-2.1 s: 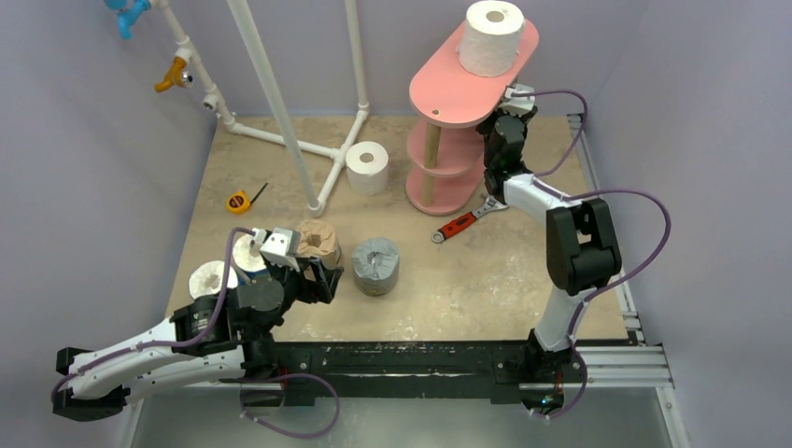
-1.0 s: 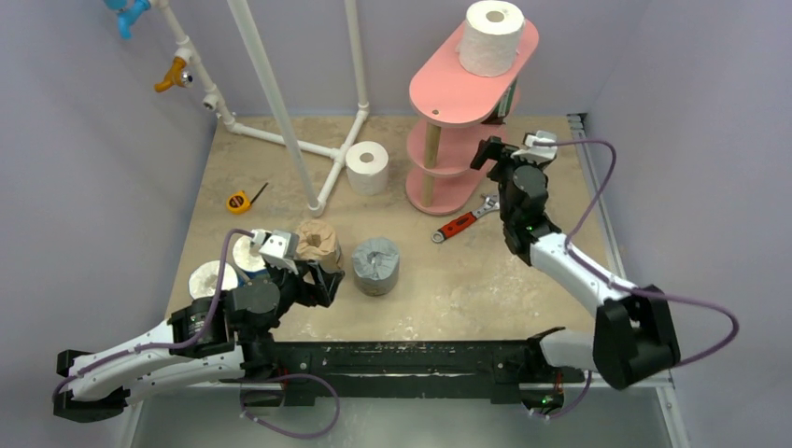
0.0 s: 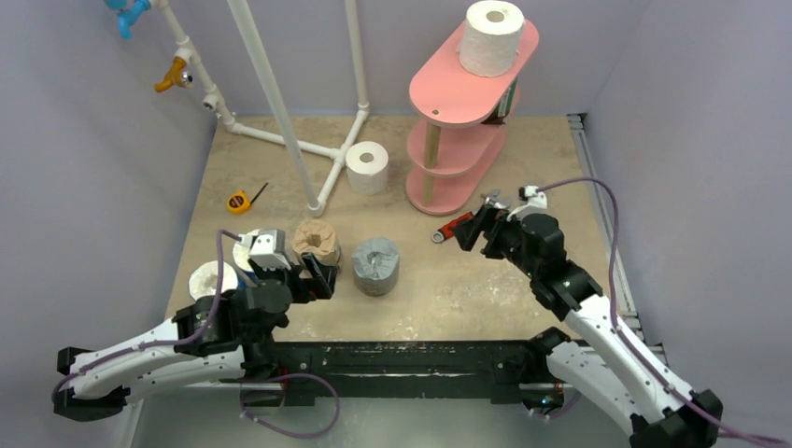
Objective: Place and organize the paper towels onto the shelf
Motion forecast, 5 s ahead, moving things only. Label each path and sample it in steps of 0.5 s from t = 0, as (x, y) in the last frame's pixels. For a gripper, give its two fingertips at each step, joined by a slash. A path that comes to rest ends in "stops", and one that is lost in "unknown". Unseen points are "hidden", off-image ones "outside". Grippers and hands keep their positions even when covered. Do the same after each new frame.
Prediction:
gray wrapped paper roll: (376, 266) (376, 266) (376, 266) (376, 266) (376, 266) (376, 268) (393, 265) (418, 274) stops
robot's left gripper: (302, 266)/(337, 265) (302, 267)/(340, 267) (305, 265)/(343, 266) (307, 267)/(345, 268) (308, 268)/(346, 270) (308, 269)/(346, 270) (310, 269)/(347, 271) (317, 269)/(354, 272) stops
robot's right gripper: (453, 228)/(484, 233) (405, 261)/(439, 256) (381, 252)/(414, 247) (372, 261)/(404, 255) (376, 262)/(403, 257) (382, 260)/(396, 257) (399, 256)/(414, 253) (425, 265)/(440, 263) (420, 251)/(457, 254) (437, 251)/(465, 264) (428, 271)/(452, 281)

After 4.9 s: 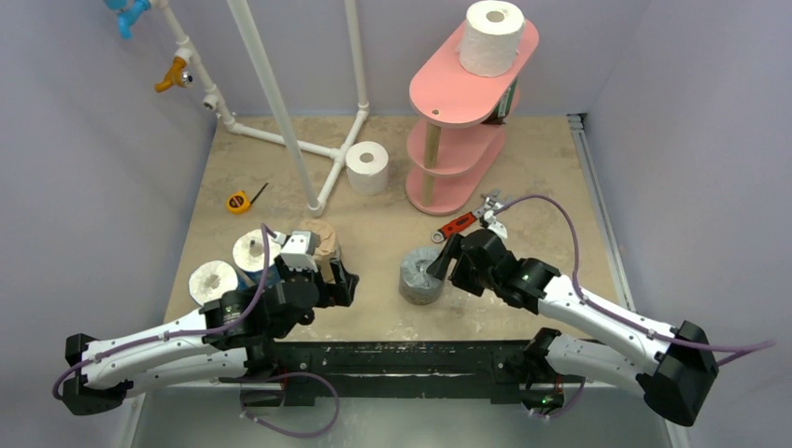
gray wrapped paper roll: (423, 276) (423, 276) (423, 276) (430, 257) (451, 222) (477, 169) (475, 147) (468, 143) stops
robot's right gripper: (429, 269)/(453, 280) (429, 270)/(448, 279) (432, 271)/(444, 277) (438, 267)/(449, 272) (471, 222)/(481, 227) (498, 167)/(507, 174) (492, 141)/(501, 149) (486, 136)/(495, 144) (482, 132)/(493, 143) (480, 129)/(492, 140) (476, 131)/(487, 143)

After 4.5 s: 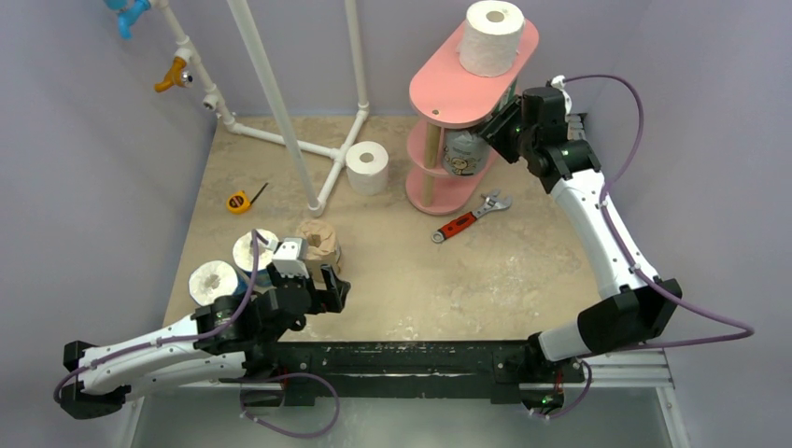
robot's right gripper: (480, 130)/(492, 141) (476, 131)/(486, 143) (473, 130)/(489, 147) (478, 134)/(498, 152) (487, 131)/(509, 149) (527, 141)/(554, 163) (510, 136)/(539, 151) (512, 123)/(539, 133) (499, 111)/(525, 118) (497, 100)/(521, 106) (496, 96)/(519, 102)

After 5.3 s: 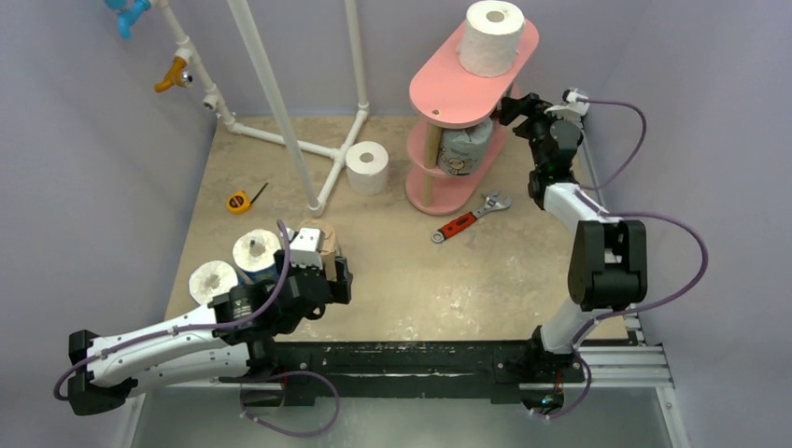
gray wrapped paper roll: (464, 147) (464, 147) (464, 147) (464, 147) (465, 146) (466, 141) (468, 134) (471, 127) (474, 121) (476, 117) (476, 114)
robot's right gripper: (505, 98)/(530, 107) (525, 129)/(558, 139) (468, 185)/(504, 179) (456, 182)/(492, 177) (450, 174)/(485, 169) (448, 159)/(484, 156) (449, 152)/(486, 152) (448, 143)/(485, 144) (455, 136)/(492, 139) (458, 133)/(494, 137) (456, 128)/(491, 132)

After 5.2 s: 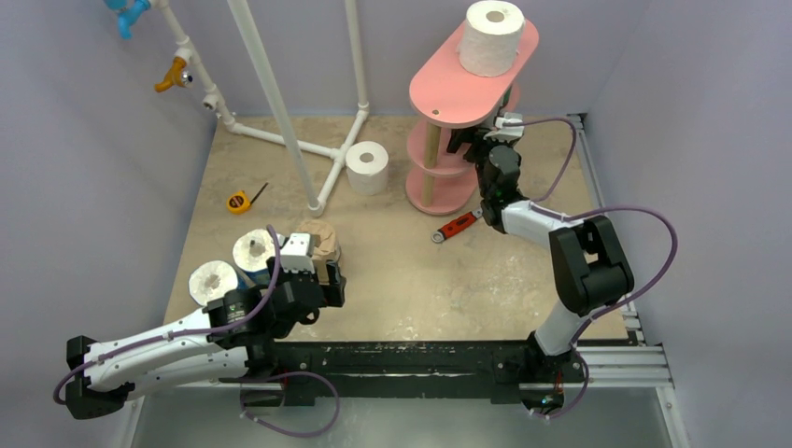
robot's left gripper: (306, 275)/(344, 278) (306, 275)/(344, 278) (305, 275)/(343, 277) (305, 275)/(343, 277) (306, 275)/(343, 277) (296, 268)/(334, 268) (269, 267)/(310, 260) (280, 266)/(315, 248) (291, 261)/(318, 242) (291, 260)/(314, 243) (298, 259)/(312, 247)
robot's right gripper: (456, 126)/(491, 131) (457, 125)/(492, 130) (461, 120)/(497, 126) (465, 131)/(503, 135) (476, 152)/(513, 152) (466, 193)/(496, 189) (420, 244)/(451, 240) (418, 253)/(450, 253) (419, 262)/(450, 261) stops

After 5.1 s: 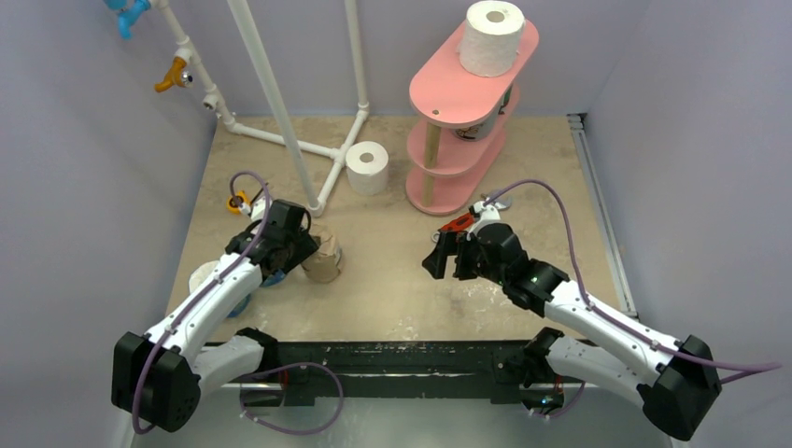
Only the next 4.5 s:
brown wrapped paper roll: (321, 254) (342, 257) (383, 261) (398, 262) stops
robot's left gripper: (299, 258)/(313, 247) (317, 258)/(328, 252) (359, 262)/(370, 260) (381, 253)/(397, 252) (375, 247)/(407, 246) (329, 250)/(361, 245) (310, 271)/(339, 263) stops
robot's right gripper: (424, 262)/(455, 259) (432, 250)/(466, 248) (452, 239)/(489, 244) (464, 237)/(501, 246) (466, 238)/(503, 247) (425, 251)/(457, 250) (410, 258)/(440, 257) (404, 256)/(432, 256) (404, 253)/(427, 254) (407, 252)/(425, 253)

